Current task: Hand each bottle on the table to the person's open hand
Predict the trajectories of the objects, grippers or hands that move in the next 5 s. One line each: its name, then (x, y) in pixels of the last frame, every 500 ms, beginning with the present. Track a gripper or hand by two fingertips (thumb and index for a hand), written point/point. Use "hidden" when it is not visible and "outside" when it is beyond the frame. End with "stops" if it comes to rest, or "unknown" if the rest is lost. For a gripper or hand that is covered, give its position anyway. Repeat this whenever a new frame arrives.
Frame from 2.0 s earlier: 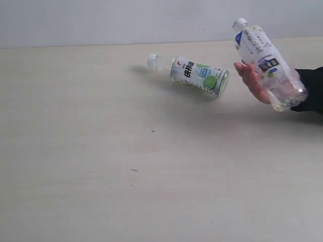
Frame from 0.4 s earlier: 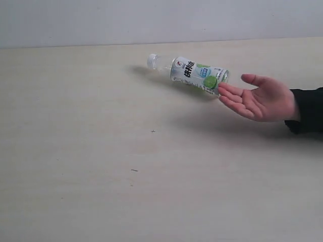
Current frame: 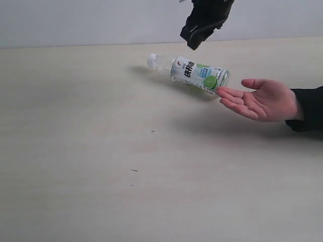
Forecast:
clear bottle with lime label: (190, 74) (190, 74) (189, 73) (192, 44) (214, 33) (240, 29) (265, 24) (278, 73) (263, 89) (258, 93) (256, 94)
robot's right gripper: (194, 46)/(203, 38) (187, 69)/(198, 48) (189, 85)/(198, 66) (186, 60)/(198, 44) (187, 7)/outside outside (234, 27)/(264, 15) (250, 79)/(281, 70) (238, 92)/(267, 85) stops

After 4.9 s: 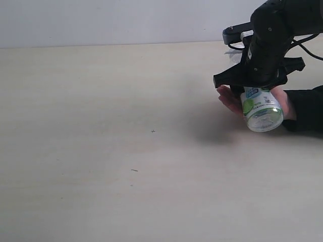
clear bottle with lime label: (256, 94) (255, 92) (256, 89) (259, 87) (290, 79) hidden hidden hidden hidden hidden hidden
person's hand: (245, 84)/(218, 88) (251, 82)/(219, 86) (257, 81)/(222, 83) (261, 80)/(225, 81) (293, 70)/(256, 71) outside outside outside outside outside outside
robot's right gripper: (238, 92)/(266, 86) (238, 84)/(274, 74) (257, 39)/(300, 27) (299, 34)/(300, 34) (311, 25)/(311, 24) (311, 25)/(311, 25) (311, 22)/(311, 22) (313, 18)/(314, 18) outside outside outside

